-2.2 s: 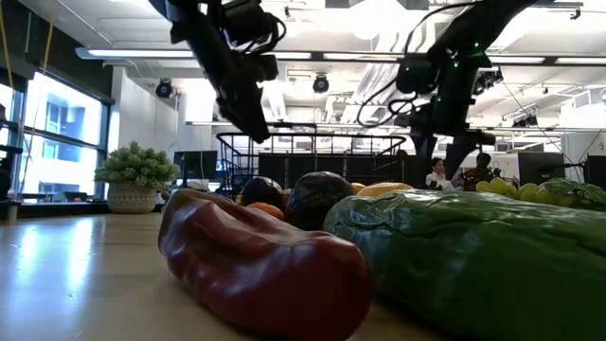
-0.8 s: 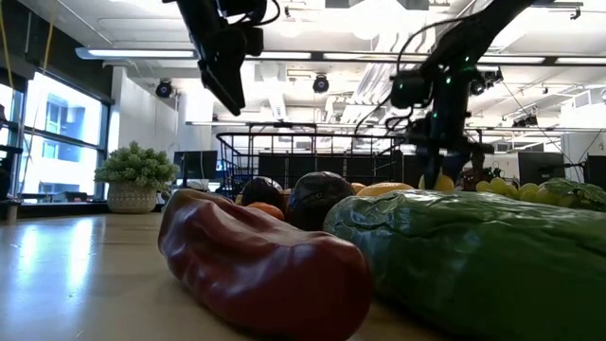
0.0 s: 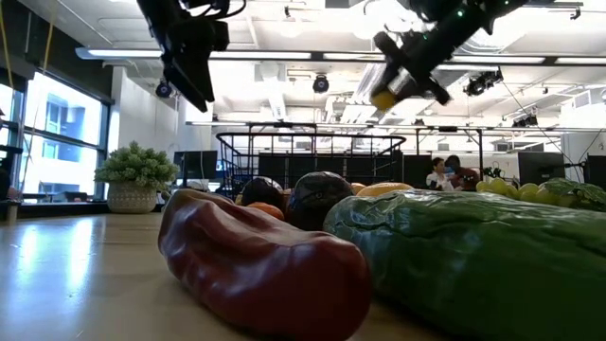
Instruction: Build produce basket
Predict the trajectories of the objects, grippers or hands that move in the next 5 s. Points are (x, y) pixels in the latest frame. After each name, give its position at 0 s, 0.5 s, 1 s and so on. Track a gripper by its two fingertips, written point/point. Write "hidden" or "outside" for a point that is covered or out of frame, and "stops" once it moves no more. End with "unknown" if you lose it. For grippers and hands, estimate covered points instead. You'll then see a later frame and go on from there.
yellow lemon: (383, 99) (337, 85) (323, 111) (314, 135) (309, 169) (309, 189) stops
robot's left gripper: (206, 110)/(213, 102) (206, 106)/(212, 98) (205, 107)/(210, 99) (204, 107)/(209, 99) (204, 107)/(209, 99) (207, 104)/(209, 93) (229, 79)/(224, 62) (245, 74)/(236, 58) (260, 111)/(253, 98) (271, 158)/(264, 155) (273, 195)/(267, 197)
robot's right gripper: (373, 97)/(382, 105) (327, 80)/(336, 90) (312, 107)/(323, 113) (302, 144)/(316, 150) (302, 146)/(319, 155) (301, 130)/(321, 143) (311, 91)/(331, 105) (324, 69)/(344, 85) (336, 72)/(355, 85) stops

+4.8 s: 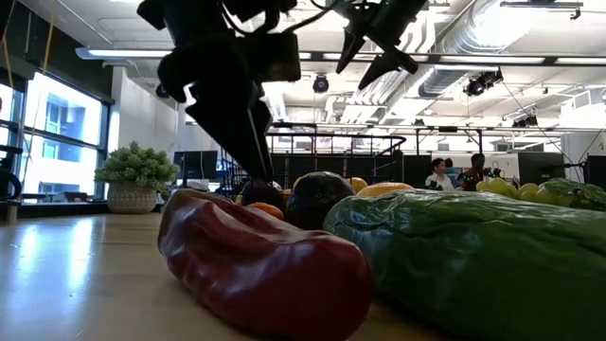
small orange tangerine: (262, 216) (262, 216) (262, 216) (255, 210) (255, 162) (263, 89) (260, 90) (258, 123) hidden hidden hidden
robot's left gripper: (275, 182)/(268, 182) (277, 213)/(273, 219) (275, 218)/(270, 224) (267, 220)/(262, 224) (265, 170)/(260, 171) (271, 89)/(270, 86) (262, 86)/(264, 86) (257, 123)/(260, 124) (260, 143)/(262, 144) stops
robot's right gripper: (338, 74)/(358, 88) (339, 75)/(358, 88) (339, 75)/(358, 88) (339, 75)/(359, 89) (342, 78)/(362, 91) (343, 78)/(364, 92) (346, 80)/(368, 92) (354, 86)/(375, 94) (364, 94)/(383, 99) (376, 104)/(395, 106) (372, 102)/(390, 107)

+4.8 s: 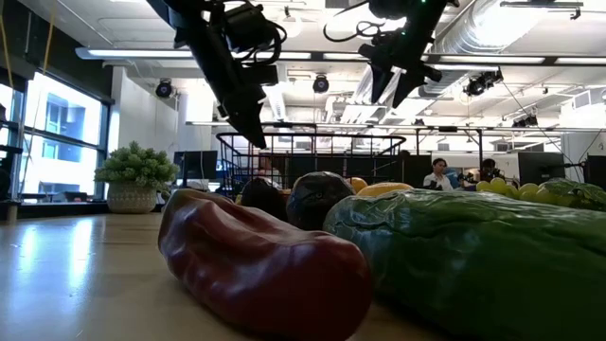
yellow lemon: (386, 202) (386, 202) (386, 202) (386, 202) (386, 202) (386, 202) (386, 202) (386, 202) (386, 202) (390, 199) (378, 145)
robot's left gripper: (258, 142)/(263, 145) (255, 134)/(261, 137) (233, 111)/(239, 109) (219, 107)/(217, 102) (208, 94)/(202, 84) (202, 90)/(197, 80) (202, 90)/(197, 80) (202, 91)/(197, 80) (203, 91)/(198, 80) (204, 91)/(200, 82) (207, 91)/(205, 86)
robot's right gripper: (374, 103)/(392, 107) (367, 99)/(384, 106) (354, 84)/(371, 97) (350, 52)/(363, 75) (366, 24)/(366, 53) (399, 28)/(364, 54) (416, 110)/(367, 123) (414, 188)/(366, 187) (412, 223)/(371, 215) (410, 217)/(387, 216) (388, 148)/(378, 157)

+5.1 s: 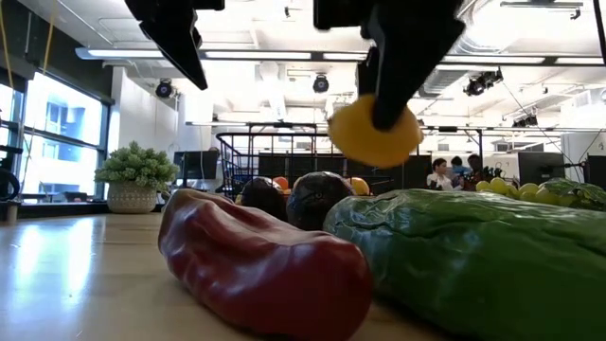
yellow lemon: (375, 132) (311, 84) (296, 90) (297, 105) (291, 127) (286, 158) (282, 168) (279, 175) stops
robot's left gripper: (208, 90)/(207, 87) (211, 84)/(215, 88) (214, 95)/(221, 98) (213, 98)/(222, 102) (203, 102)/(214, 106) (209, 106)/(219, 108) (212, 107)/(222, 107) (209, 109)/(223, 107) (209, 111)/(221, 104) (191, 101)/(197, 90) (187, 97)/(188, 85)
robot's right gripper: (381, 130)/(373, 141) (308, 83)/(313, 93) (285, 86)/(293, 93) (294, 97)/(303, 102) (284, 128)/(293, 133) (278, 155)/(290, 162) (281, 157)/(296, 166) (291, 129)/(307, 140) (306, 115)/(325, 130) (309, 103)/(333, 123) (336, 90)/(368, 115)

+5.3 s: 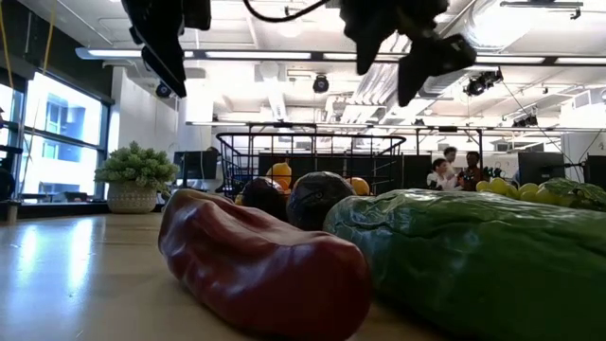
dark avocado: (321, 202) (321, 202) (321, 202) (321, 202) (321, 202) (321, 202) (321, 202) (318, 202) (315, 203) (314, 151) (294, 91)
robot's left gripper: (186, 96)/(186, 84) (196, 84)/(193, 68) (225, 84)/(219, 67) (267, 87)/(260, 74) (296, 104)/(292, 88) (317, 124)/(314, 112) (328, 169)/(327, 165) (325, 203)/(324, 208) (323, 207)/(322, 213) (315, 152)/(315, 152) (291, 98)/(296, 96)
robot's right gripper: (365, 77)/(400, 105) (420, 71)/(460, 97) (473, 79)/(518, 95) (460, 95)/(502, 101) (411, 74)/(450, 84) (405, 74)/(443, 85) (404, 74)/(442, 85) (402, 73)/(440, 84) (400, 73)/(437, 84) (393, 80)/(428, 89) (388, 89)/(418, 95)

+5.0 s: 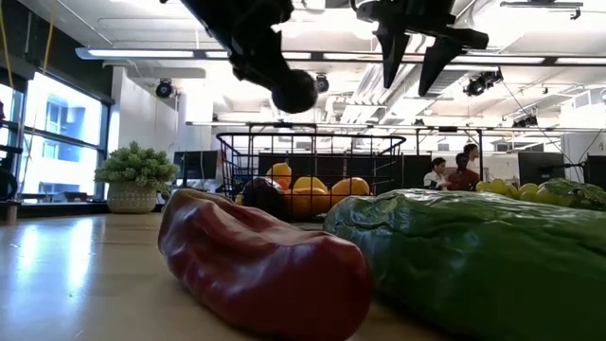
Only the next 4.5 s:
dark avocado: (294, 91) (260, 120) (261, 122) (259, 147) (255, 171) stops
robot's left gripper: (291, 98)/(296, 96) (258, 121)/(263, 122) (259, 125)/(263, 125) (259, 123)/(264, 124) (255, 120)/(262, 119) (237, 86)/(244, 80) (221, 87)/(225, 82) stops
robot's right gripper: (388, 89)/(418, 95) (387, 89)/(413, 94) (394, 102)/(416, 104) (401, 108)/(420, 109) (405, 87)/(426, 92) (411, 64)/(435, 77) (460, 37)/(486, 59) (549, 24)/(590, 50) outside outside

